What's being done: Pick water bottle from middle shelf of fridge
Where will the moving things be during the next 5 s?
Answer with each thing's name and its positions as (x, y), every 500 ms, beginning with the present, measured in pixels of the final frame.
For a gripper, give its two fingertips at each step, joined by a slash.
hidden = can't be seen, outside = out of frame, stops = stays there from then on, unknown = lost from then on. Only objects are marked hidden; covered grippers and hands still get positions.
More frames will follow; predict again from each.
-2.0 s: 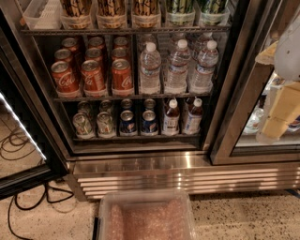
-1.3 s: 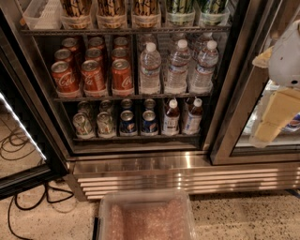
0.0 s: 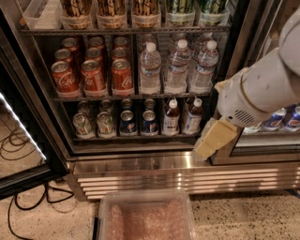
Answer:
robot gripper: (197, 158)/(216, 86) (168, 154)/(196, 91) (158, 149)/(190, 90) (152, 152)/(189, 94) (140, 156)/(184, 104) (128, 139)/(180, 94) (120, 123)/(182, 89) (122, 117)/(185, 91) (123, 112)/(180, 88) (123, 107)/(175, 85) (124, 106)/(174, 84)

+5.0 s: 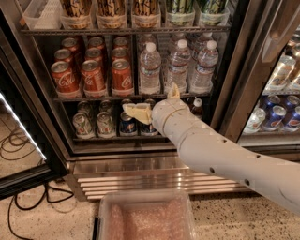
robot gripper: (124, 106)/(174, 84) (124, 106)/(175, 83) (129, 100)/(169, 83) (134, 93)/(162, 82) (133, 92)/(164, 80) (132, 92)/(166, 79) (130, 91)/(167, 77) (129, 87)/(167, 74) (131, 83)/(163, 73) (134, 78)/(160, 71) (136, 73)/(161, 66)

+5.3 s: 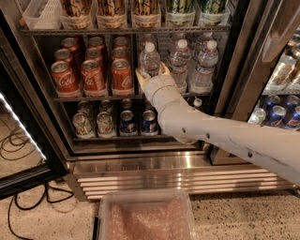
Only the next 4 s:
clear water bottle: (150, 69) (149, 69) (149, 69) (148, 68) (147, 66) (148, 58) (147, 55) (143, 67) (140, 80)
clear water bottle: (148, 53) (148, 53) (148, 53) (148, 53) (148, 53) hidden hidden hidden (149, 71)
robot gripper: (137, 70)/(162, 63) (137, 70)/(160, 63) (137, 70)/(159, 63) (136, 68)/(159, 62) (135, 65)/(158, 60) (134, 57)/(159, 52) (133, 55)/(158, 49) (130, 67)/(155, 62) (127, 80)/(152, 74)

